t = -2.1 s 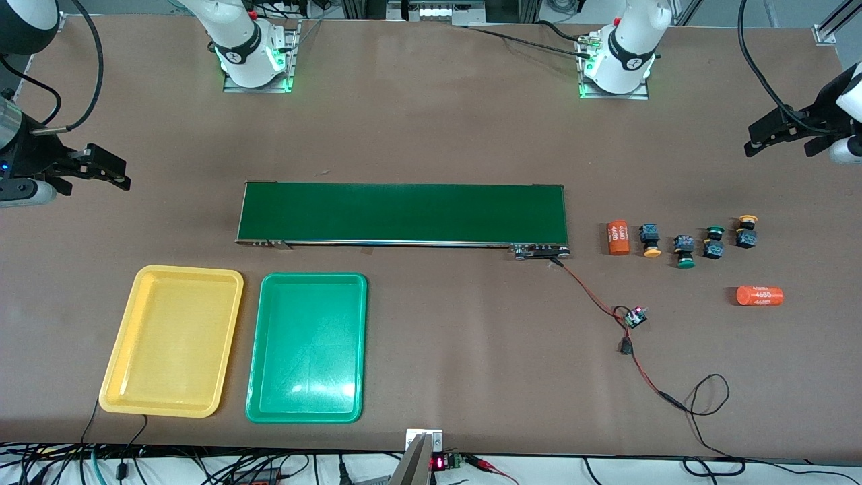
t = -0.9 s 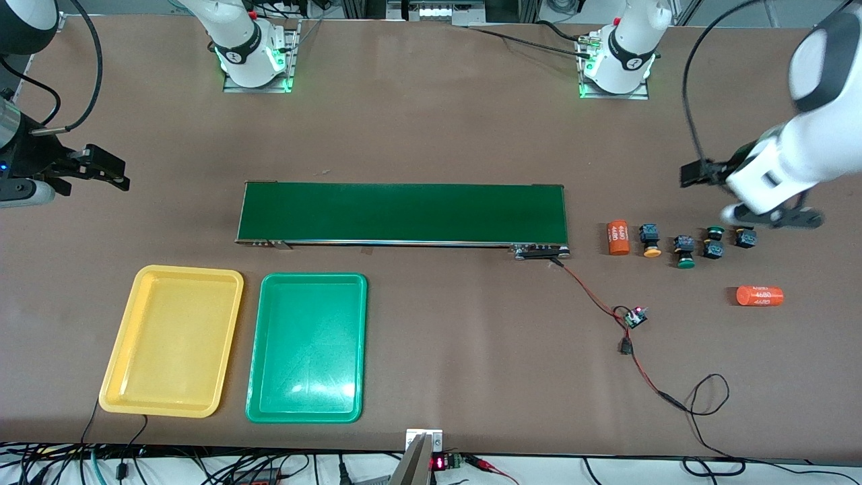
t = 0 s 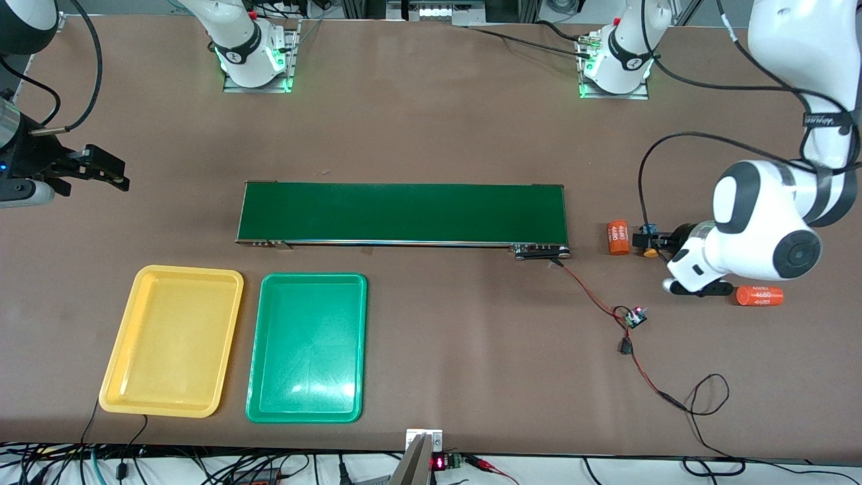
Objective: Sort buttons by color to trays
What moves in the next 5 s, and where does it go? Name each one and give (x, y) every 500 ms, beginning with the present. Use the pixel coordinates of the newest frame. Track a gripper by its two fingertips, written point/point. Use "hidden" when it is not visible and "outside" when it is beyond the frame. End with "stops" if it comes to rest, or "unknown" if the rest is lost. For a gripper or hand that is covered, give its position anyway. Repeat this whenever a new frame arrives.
orange cylinder: (618, 237) (618, 237) (618, 237) (618, 237) (618, 237) (618, 237) (619, 239) (626, 243) (595, 236) (557, 219) (545, 214)
robot's left gripper: (634, 239)/(671, 240) (616, 244)/(650, 245) (605, 239)/(638, 241) (605, 235)/(631, 237) (612, 237)/(629, 239) (609, 235)/(631, 238) (611, 236)/(628, 238) (621, 242)/(639, 245) (595, 229)/(610, 242) (561, 208)/(569, 226) (555, 205)/(557, 223)

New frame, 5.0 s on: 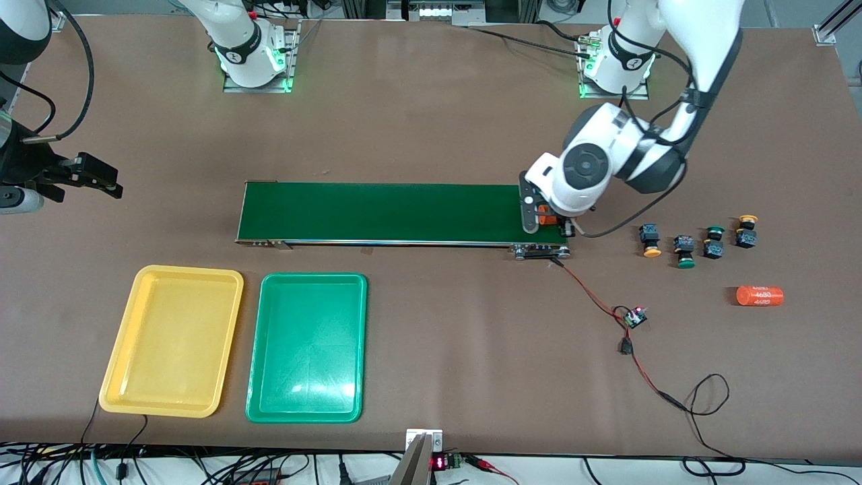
orange cylinder: (545, 214) (540, 213) (537, 211) (534, 210) (529, 210) (523, 210) (516, 210) (510, 210) (505, 210) (499, 210) (493, 210)
robot's left gripper: (557, 205)/(559, 224) (547, 203)/(547, 222) (546, 197)/(547, 232) (604, 211)/(616, 252) (622, 238)/(641, 276) (633, 232)/(660, 260) (652, 236)/(684, 256) (641, 235)/(676, 243) (658, 238)/(696, 247) (642, 234)/(677, 240) (634, 233)/(667, 239)
robot's right gripper: (65, 197)/(118, 194) (61, 202)/(115, 198) (63, 205)/(117, 202) (62, 206)/(116, 203) (61, 208)/(115, 205) (61, 208)/(115, 205) (55, 208)/(109, 206) stops

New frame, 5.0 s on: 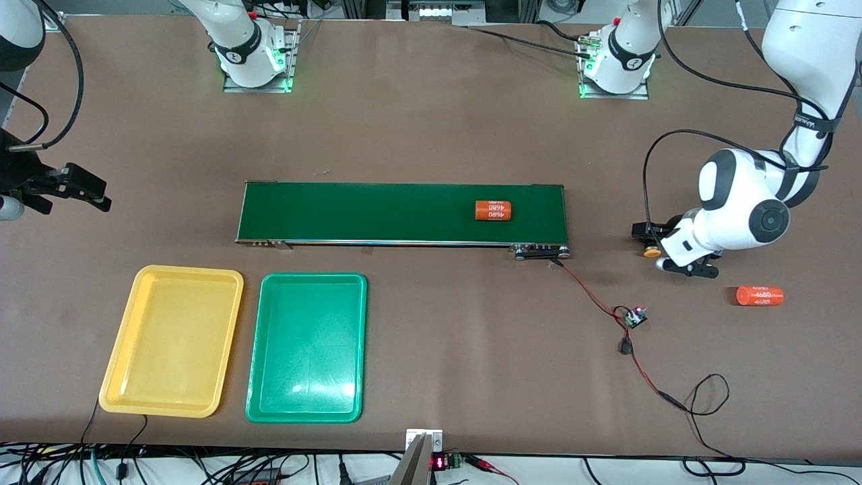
orange cylinder: (493, 210) (486, 210) (480, 210) (474, 210) (468, 210) (463, 210) (456, 210) (451, 210) (445, 210) (439, 209) (432, 209)
yellow-capped push button: (651, 240) (651, 240) (650, 240) (638, 234) (613, 223) (575, 210) (548, 209) (543, 213) (539, 214) (533, 214) (526, 214)
robot's left gripper: (635, 234)/(668, 239) (634, 235)/(666, 239) (635, 233)/(657, 236) (640, 233)/(654, 235) (614, 225)/(630, 229) (566, 210)/(581, 213) (539, 200)/(554, 202) (535, 205)/(549, 208) (553, 225)/(586, 227) (641, 247)/(670, 238) (674, 244)/(707, 240)

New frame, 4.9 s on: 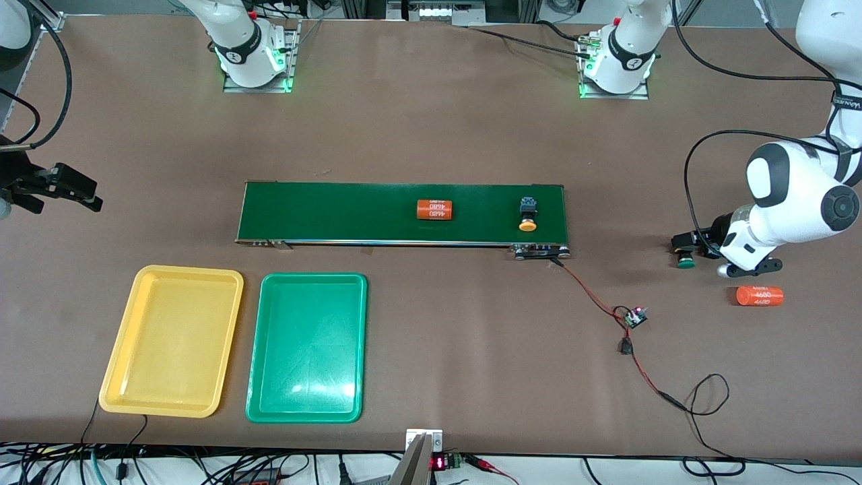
orange cylinder: (434, 209) (428, 209) (422, 209) (417, 209) (411, 209) (405, 209) (400, 209) (394, 209) (389, 209) (383, 209) (378, 209)
yellow-capped push button: (528, 214) (522, 214) (516, 214) (511, 214) (505, 214) (499, 214) (494, 214) (489, 214) (483, 214) (477, 213) (472, 213)
green-capped push button: (684, 252) (684, 252) (684, 252) (680, 250) (655, 237) (633, 228) (603, 224) (586, 223) (569, 221) (554, 216) (550, 214)
robot's left gripper: (674, 243)/(706, 239) (673, 245)/(708, 246) (669, 249)/(702, 252) (678, 247)/(693, 250) (673, 241)/(690, 245) (625, 228)/(641, 232) (591, 220)/(607, 224) (582, 220)/(597, 223) (559, 217)/(574, 219) (543, 209)/(558, 212) (544, 208)/(558, 211)
robot's right gripper: (44, 208)/(98, 207) (49, 208)/(103, 203) (50, 210)/(104, 203) (51, 210)/(105, 204) (53, 210)/(106, 203) (57, 210)/(110, 203) (57, 210)/(110, 203) (57, 210)/(111, 203) (58, 210)/(111, 202) (63, 205)/(115, 198) (74, 205)/(125, 199)

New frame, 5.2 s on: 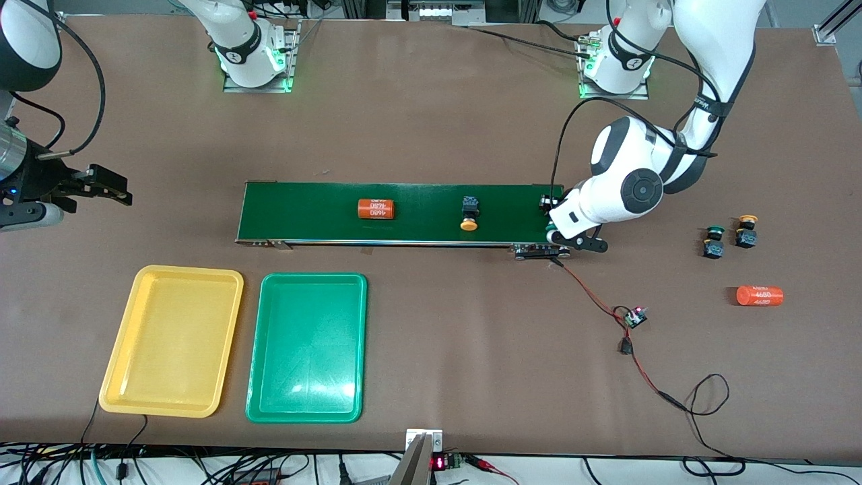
orange cylinder: (376, 209) (370, 209) (364, 209) (359, 209) (352, 209) (348, 209) (342, 208) (336, 207) (330, 207) (324, 207) (317, 207)
yellow-capped push button: (470, 213) (464, 213) (459, 213) (453, 213) (447, 213) (441, 213) (435, 213) (429, 213) (424, 213) (418, 213) (412, 213)
green-capped push button: (550, 214) (550, 214) (550, 214) (548, 215) (542, 216) (537, 216) (531, 216) (525, 216) (519, 216) (513, 216) (507, 216)
robot's left gripper: (544, 209)/(559, 212) (545, 209)/(559, 212) (539, 205)/(567, 211) (589, 216)/(625, 218) (656, 231)/(688, 223) (695, 238)/(724, 234) (716, 244)/(747, 248) (702, 248)/(732, 252) (702, 248)/(729, 253) (702, 249)/(715, 251) (698, 240)/(713, 245)
robot's right gripper: (77, 207)/(128, 201) (74, 210)/(126, 203) (70, 210)/(122, 203) (74, 210)/(127, 204) (79, 210)/(132, 202) (67, 171)/(120, 164) (84, 119)/(136, 111) (134, 122)/(179, 115) (204, 155)/(246, 148) (235, 165)/(275, 158) (248, 169)/(286, 162)

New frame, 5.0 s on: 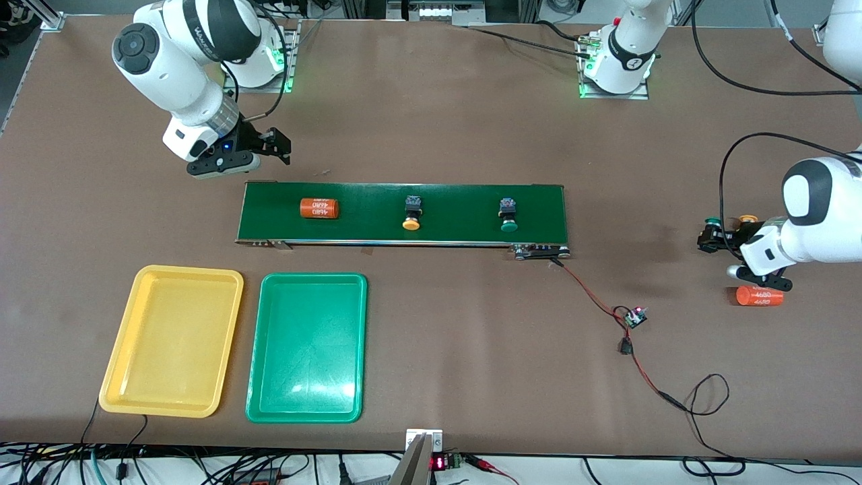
orange cylinder: (318, 207) (313, 207) (307, 207) (301, 207) (295, 207) (289, 207) (284, 207) (278, 207) (271, 207) (266, 207) (263, 207)
yellow-capped push button: (412, 213) (407, 213) (400, 213) (395, 213) (389, 213) (383, 213) (377, 213) (371, 213) (366, 213) (360, 212) (357, 212)
green-capped push button: (508, 216) (503, 216) (496, 216) (490, 215) (484, 214) (479, 214) (472, 214) (467, 214) (461, 214) (456, 214) (453, 214)
green-capped push button: (711, 236) (664, 226) (620, 214) (587, 211) (572, 214) (561, 212) (555, 213) (554, 217) stops
robot's left gripper: (699, 241)/(714, 245) (651, 232)/(667, 237) (610, 220)/(627, 225) (575, 216)/(592, 220) (563, 225)/(579, 227) (547, 221)/(563, 222) (546, 221)/(562, 223) (544, 224)/(560, 225) (544, 224)/(560, 225) (539, 226)/(573, 229) (614, 250)/(648, 247)
robot's right gripper: (248, 169)/(286, 162) (264, 165)/(302, 162) (265, 166)/(304, 165) (269, 167)/(308, 166) (282, 175)/(321, 176) (297, 183)/(335, 186) (305, 190)/(343, 193) (326, 198)/(363, 202) (331, 211)/(367, 215) stops

